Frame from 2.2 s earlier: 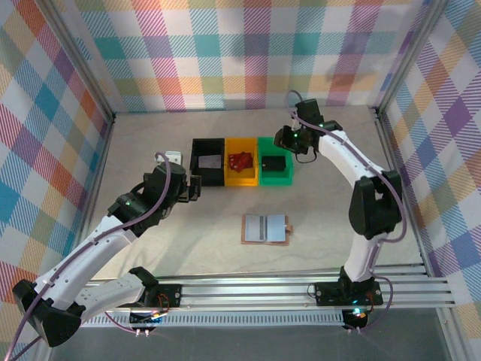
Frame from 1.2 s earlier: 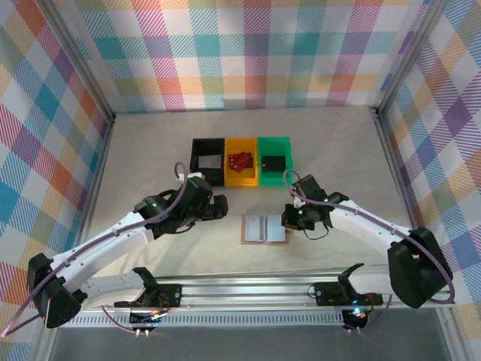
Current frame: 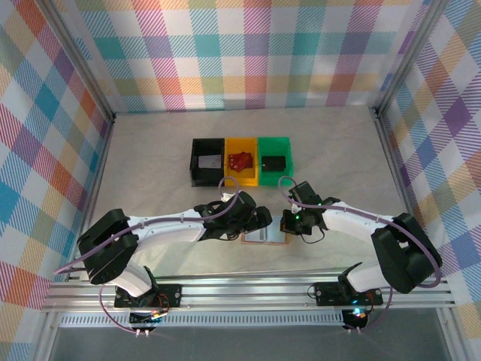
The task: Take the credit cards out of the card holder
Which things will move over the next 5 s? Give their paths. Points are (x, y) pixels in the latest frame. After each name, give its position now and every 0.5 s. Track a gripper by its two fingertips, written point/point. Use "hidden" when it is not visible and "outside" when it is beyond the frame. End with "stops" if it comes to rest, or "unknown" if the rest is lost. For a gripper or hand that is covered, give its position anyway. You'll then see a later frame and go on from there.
robot's left gripper: (243, 228)/(267, 219) (248, 231)/(271, 223) (249, 233)/(272, 225) (249, 233)/(273, 225) (250, 230)/(274, 223) (250, 231)/(274, 225) (251, 232)/(275, 226) (253, 233)/(277, 227) (253, 233)/(277, 228) (252, 232)/(275, 228) (248, 232)/(272, 231)

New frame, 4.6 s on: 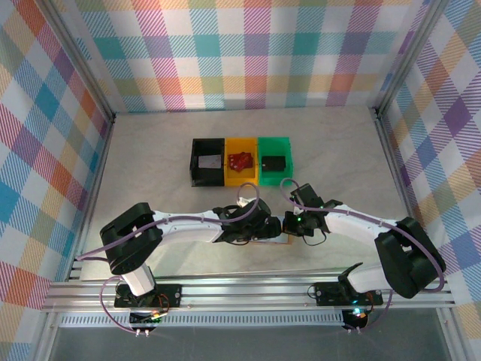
robot's left gripper: (252, 233)/(276, 229) (246, 233)/(271, 231) (250, 232)/(275, 230) (250, 234)/(274, 232) (252, 233)/(276, 231) (254, 232)/(278, 229) (253, 231)/(277, 228) (254, 231)/(278, 227) (263, 224)/(286, 218) (278, 218)/(298, 211) (259, 224)/(281, 219)

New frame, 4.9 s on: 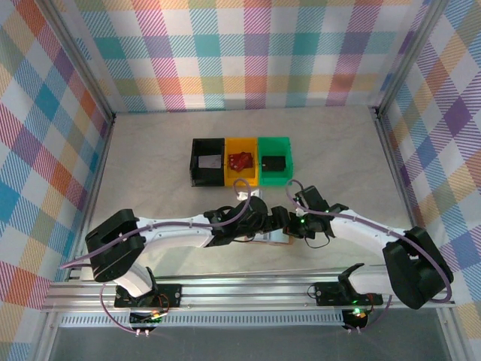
robot's left gripper: (265, 223)/(286, 217) (247, 227)/(261, 225) (240, 233)/(250, 233) (240, 233)/(250, 233) (246, 232)/(255, 232) (249, 233)/(258, 232) (255, 232)/(264, 231) (259, 231)/(268, 230) (263, 229)/(272, 227) (275, 223)/(283, 221) (280, 225)/(288, 223)
robot's right gripper: (285, 230)/(285, 230) (285, 231)/(285, 231) (285, 232)/(285, 232) (285, 232)/(285, 232) (285, 233)/(285, 233) (285, 233)/(285, 233) (285, 233)/(285, 233) (284, 233)/(284, 233) (284, 233)/(284, 233) (285, 233)/(285, 233) (295, 230)/(295, 230)

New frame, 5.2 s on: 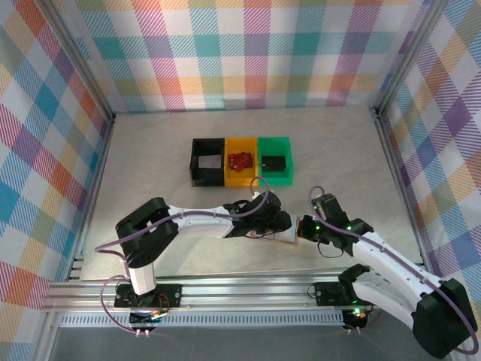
pale pink credit card: (285, 229) (285, 229) (285, 229) (285, 228) (283, 227) (282, 227) (281, 226) (281, 226) (281, 226) (278, 224) (274, 223)
robot's left gripper: (280, 225)/(288, 222) (270, 220)/(281, 218) (273, 218)/(283, 216) (273, 224)/(283, 221) (272, 225)/(281, 222) (272, 223)/(279, 221) (272, 224)/(277, 222) (273, 223)/(276, 222) (274, 222)/(275, 222) (273, 221)/(273, 221) (270, 219)/(270, 219)

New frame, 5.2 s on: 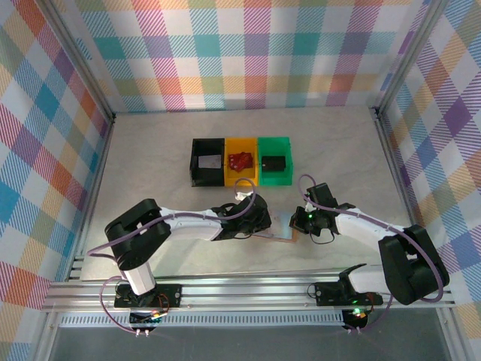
pale pink credit card: (273, 222) (263, 217) (249, 216) (243, 226) (243, 230) (245, 235) (245, 238) (243, 238) (247, 232) (247, 222) (247, 212)
robot's left gripper: (267, 219)/(268, 219) (261, 213)/(261, 212) (242, 210)/(243, 210) (241, 215)/(242, 215) (240, 222)/(240, 222) (242, 227)/(243, 227) (243, 230)/(243, 230) (241, 230)/(242, 230) (224, 213)/(234, 219) (214, 214)/(225, 215) (223, 209)/(228, 207)
robot's right gripper: (291, 225)/(291, 225) (290, 226)/(290, 226) (283, 224)/(283, 224) (276, 210)/(282, 212) (260, 222)/(266, 220) (254, 231)/(258, 227) (253, 232)/(254, 230) (253, 233)/(253, 233) (257, 228)/(257, 228) (263, 215)/(263, 215) (259, 209)/(259, 209)

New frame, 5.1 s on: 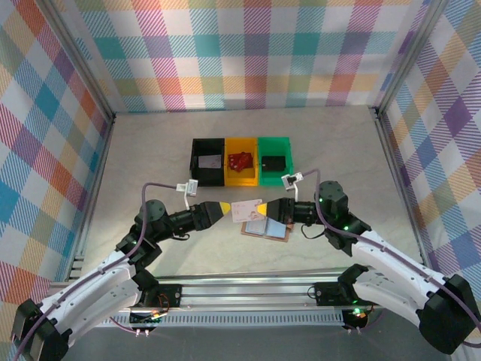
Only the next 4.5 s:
pale pink credit card: (247, 211) (244, 209) (243, 210) (242, 210) (239, 207) (227, 191) (214, 176) (205, 163) (208, 161) (210, 159)
robot's left gripper: (227, 209)/(231, 207) (238, 215)/(240, 214) (240, 215)/(241, 214) (240, 214)/(240, 214) (236, 209)/(236, 209) (217, 187)/(218, 187) (201, 172)/(201, 171) (205, 163)/(205, 163) (207, 160)/(208, 159) (212, 155)/(212, 155)
robot's right gripper: (258, 209)/(258, 209) (254, 206)/(254, 206) (253, 208)/(253, 208) (254, 208)/(254, 208) (257, 207)/(258, 207) (267, 210)/(277, 208) (274, 214)/(291, 210) (276, 216)/(293, 212) (274, 217)/(291, 213) (272, 217)/(289, 214)

